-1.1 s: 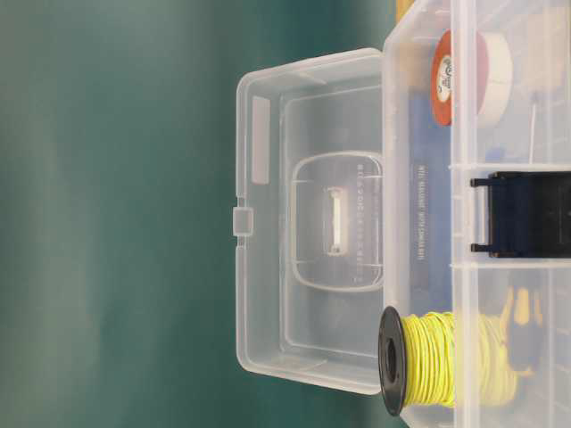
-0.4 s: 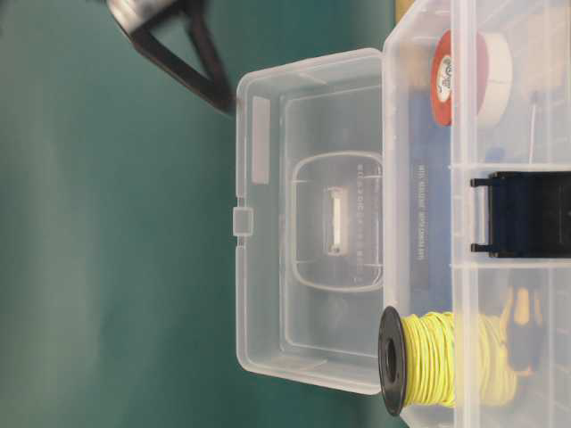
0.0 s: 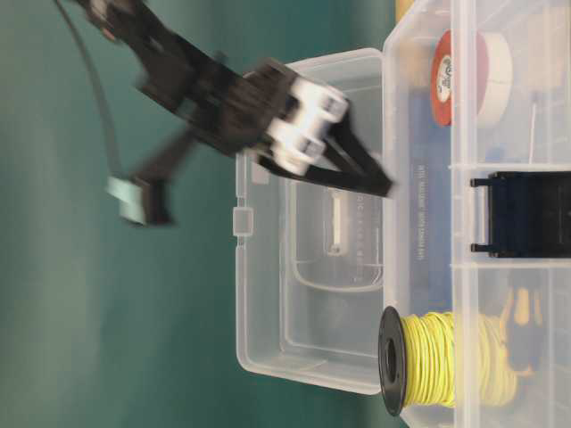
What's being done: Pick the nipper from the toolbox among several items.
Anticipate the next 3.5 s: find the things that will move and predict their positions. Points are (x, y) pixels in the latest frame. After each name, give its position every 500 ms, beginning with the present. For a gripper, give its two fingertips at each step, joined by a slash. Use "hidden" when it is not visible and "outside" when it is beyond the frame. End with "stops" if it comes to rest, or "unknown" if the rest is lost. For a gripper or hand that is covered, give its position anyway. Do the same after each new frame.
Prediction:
blue-handled nipper: (501, 219) (501, 219) (430, 221) (379, 221) (478, 210) (558, 201) hidden hidden
black robot gripper: (391, 189)/(385, 194) (485, 207)/(472, 212) (435, 209)/(422, 214) (385, 204)/(370, 208) (488, 187)/(464, 194) (569, 174)/(539, 183) outside (413, 133)/(373, 166)

